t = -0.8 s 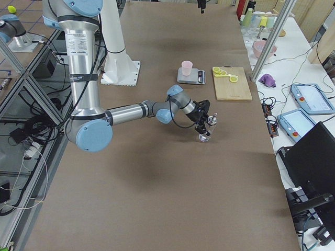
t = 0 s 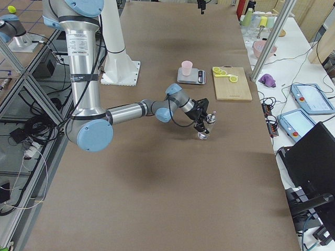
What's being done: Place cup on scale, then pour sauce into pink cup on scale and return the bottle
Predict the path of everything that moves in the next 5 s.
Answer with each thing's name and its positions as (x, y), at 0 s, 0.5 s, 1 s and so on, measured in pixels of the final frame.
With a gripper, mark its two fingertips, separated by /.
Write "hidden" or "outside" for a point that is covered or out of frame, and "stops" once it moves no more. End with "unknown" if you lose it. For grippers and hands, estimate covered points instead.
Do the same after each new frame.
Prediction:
robot's left gripper: (199, 10)/(201, 15) (198, 11)/(201, 16) (198, 11)/(201, 16) (198, 11)/(201, 16) (198, 11)/(201, 16) (198, 10)/(201, 16) (200, 10)/(202, 15) (202, 8)/(204, 13) outside outside outside
robot's right gripper: (210, 126)/(208, 133) (210, 126)/(208, 134) (210, 126)/(208, 134) (209, 124)/(206, 135) (202, 122)/(200, 133) (189, 115)/(186, 128) (184, 117)/(184, 131) (185, 125)/(189, 140) (184, 129)/(188, 145) (182, 140)/(185, 158) (185, 155)/(188, 174)

